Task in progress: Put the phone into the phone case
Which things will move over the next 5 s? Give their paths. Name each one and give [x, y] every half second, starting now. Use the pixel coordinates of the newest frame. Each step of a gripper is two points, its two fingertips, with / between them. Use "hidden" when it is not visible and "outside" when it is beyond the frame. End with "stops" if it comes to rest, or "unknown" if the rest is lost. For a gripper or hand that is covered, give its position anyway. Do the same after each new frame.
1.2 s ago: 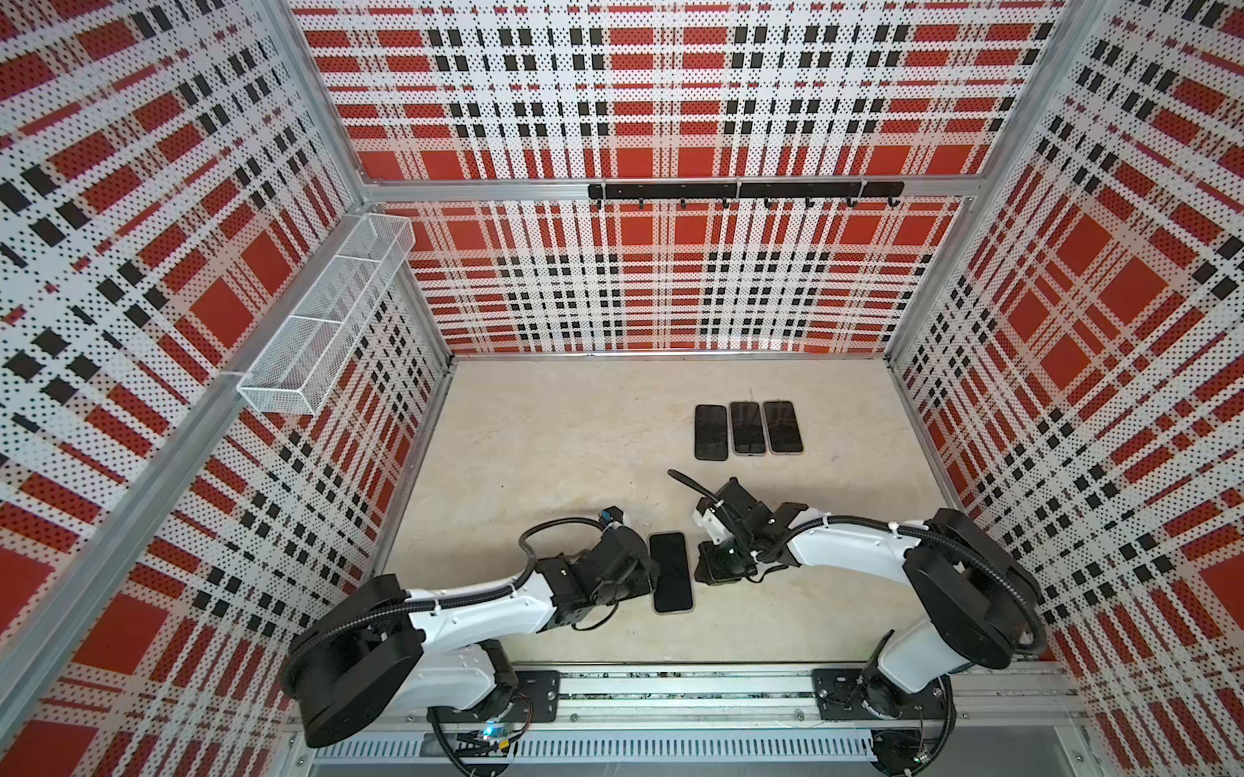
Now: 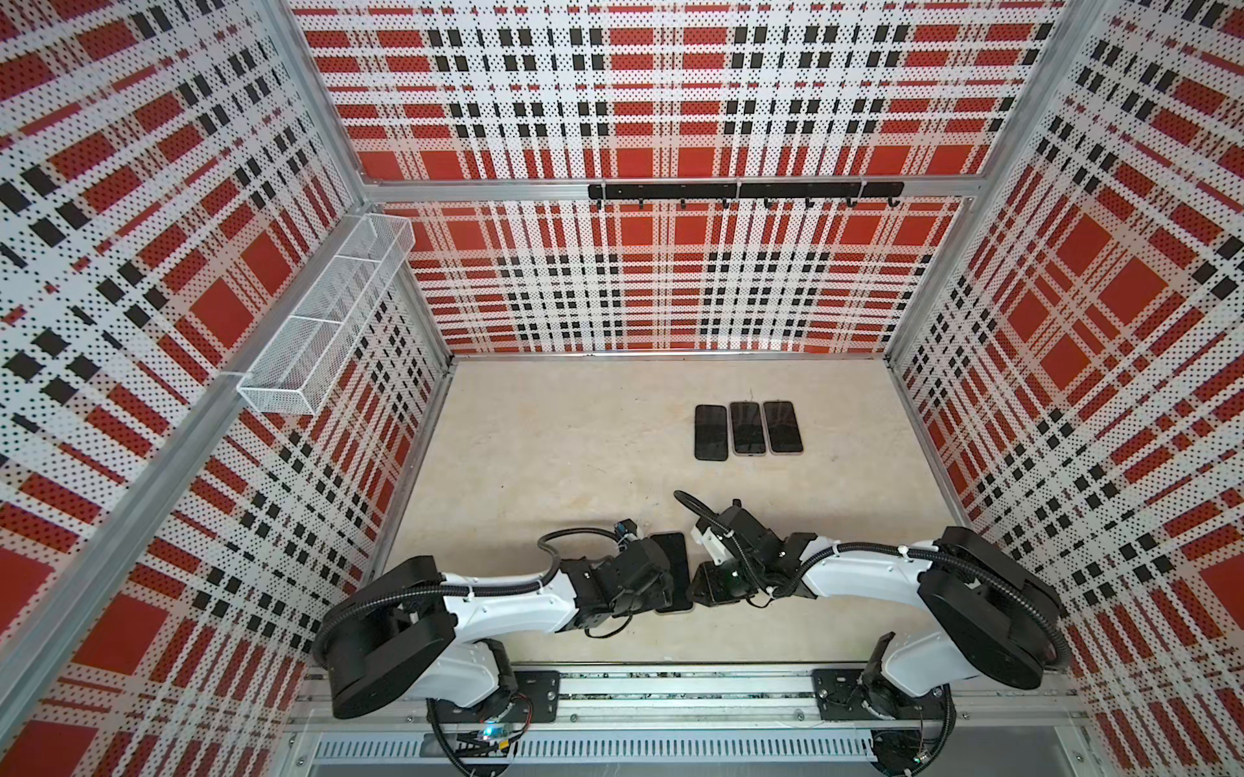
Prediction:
black phone in case: [671, 571] [671, 571] [672, 571] [673, 570] [673, 550] [671, 456] [674, 425] stops
robot's left gripper: [650, 590]/[672, 585] [648, 589]/[678, 581] [651, 583]/[699, 577] [652, 580]/[698, 580] [651, 556]/[689, 558] [649, 444]/[681, 445] [657, 430]/[689, 433] [666, 428]/[703, 425] [637, 420]/[678, 417] [516, 430]/[565, 415] [471, 474]/[519, 455]
robot's right gripper: [688, 597]/[695, 596] [687, 595]/[696, 594] [733, 533]/[757, 534] [751, 535]/[776, 537] [768, 521]/[793, 522] [774, 527]/[799, 528] [776, 530]/[802, 532] [777, 532]/[802, 534] [776, 515]/[815, 517] [807, 487]/[860, 490] [821, 484]/[874, 490]

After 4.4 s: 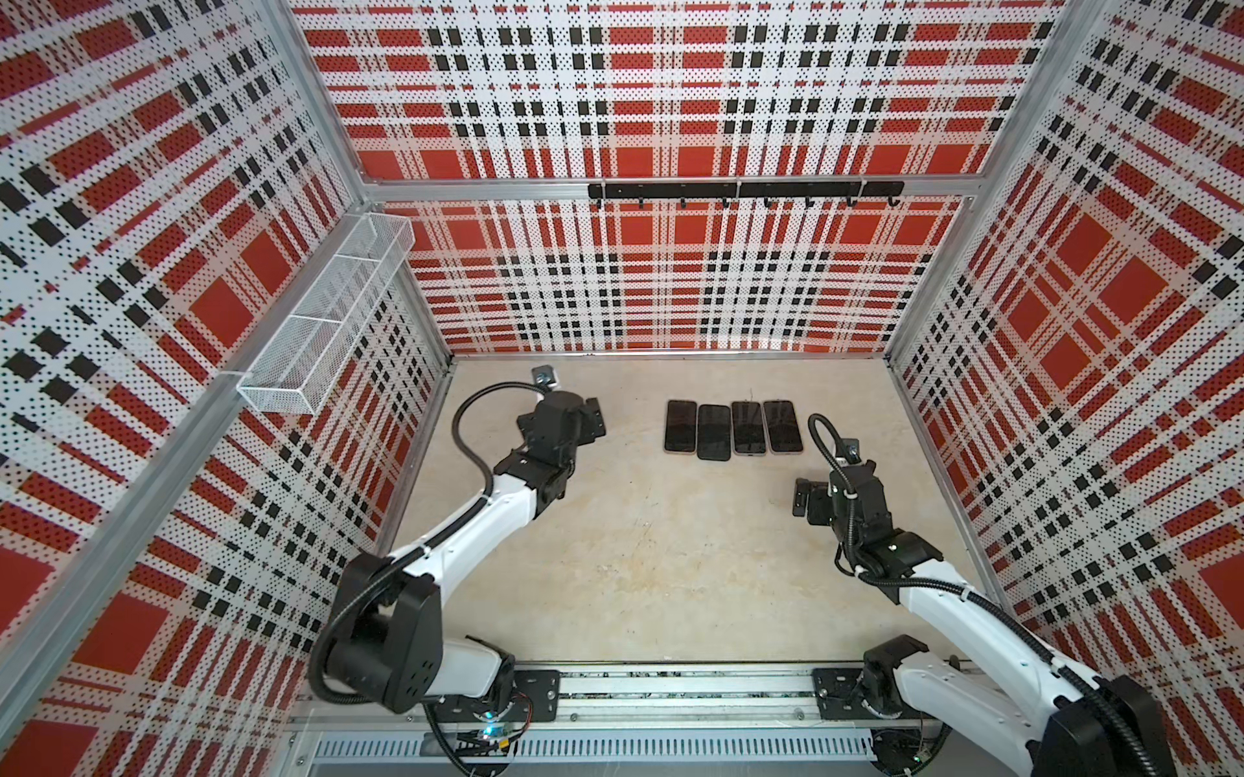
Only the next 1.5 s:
robot's left gripper: [540, 414]/[588, 403] [477, 472]/[525, 453] [463, 459]/[509, 440] [465, 467]/[513, 451]
robot's right gripper: [802, 482]/[855, 484] [820, 488]/[874, 493] [819, 467]/[872, 474] [823, 451]/[873, 457]

